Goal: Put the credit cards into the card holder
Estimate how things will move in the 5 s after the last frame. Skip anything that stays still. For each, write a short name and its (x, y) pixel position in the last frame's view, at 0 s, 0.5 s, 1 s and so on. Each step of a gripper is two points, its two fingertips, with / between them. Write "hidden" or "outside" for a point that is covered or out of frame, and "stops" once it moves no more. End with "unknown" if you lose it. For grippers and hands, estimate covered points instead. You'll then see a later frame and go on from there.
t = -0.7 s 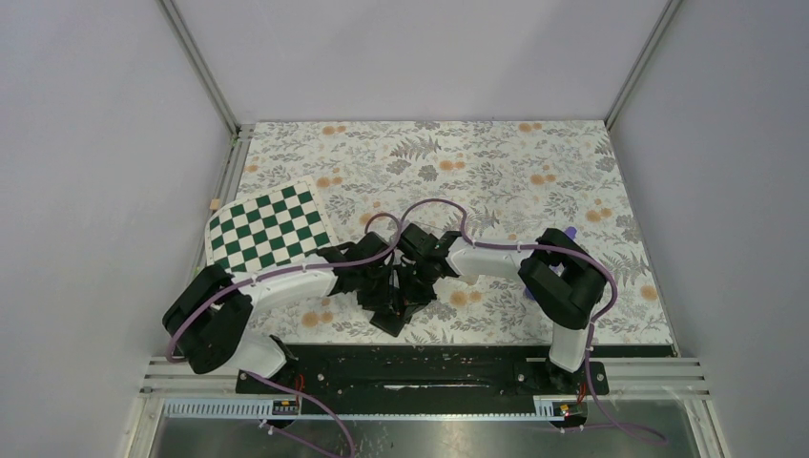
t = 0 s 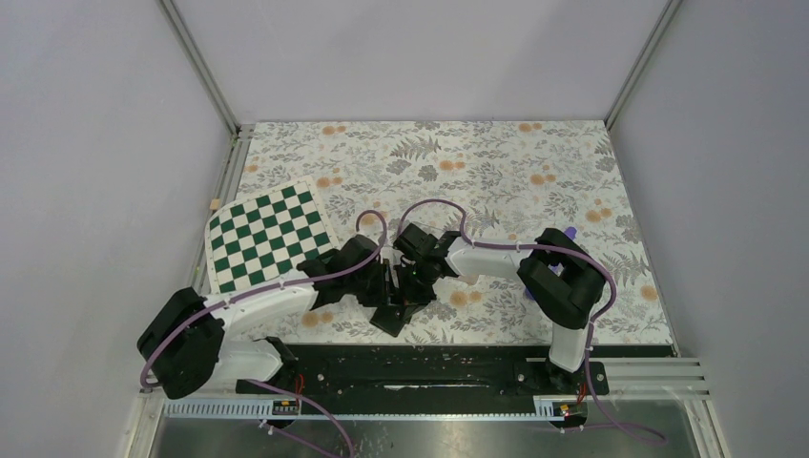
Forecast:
robot's right gripper: (402, 317)/(402, 317) (401, 318)/(401, 318) (401, 318)/(401, 318) (407, 308)/(407, 308) (407, 300)/(407, 300) (406, 302)/(406, 302) (403, 305)/(404, 305) stops

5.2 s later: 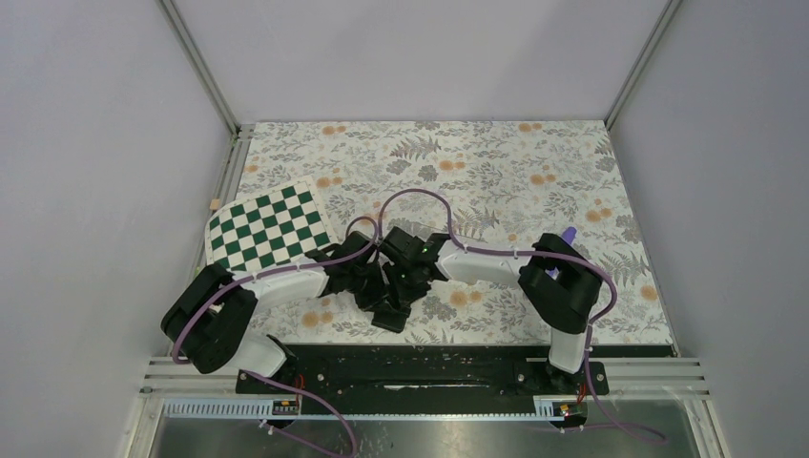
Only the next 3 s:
robot's left gripper: (395, 310)/(395, 310) (387, 306)/(405, 298) (352, 228)/(363, 216) (292, 226)/(320, 216) (279, 226)/(311, 220) (281, 221)/(315, 219) (281, 218)/(315, 216)
robot's right gripper: (401, 309)/(406, 307) (410, 313)/(427, 305) (458, 253)/(490, 253) (527, 253)/(563, 259) (538, 242)/(572, 248) (532, 221)/(566, 227) (533, 217)/(566, 223)

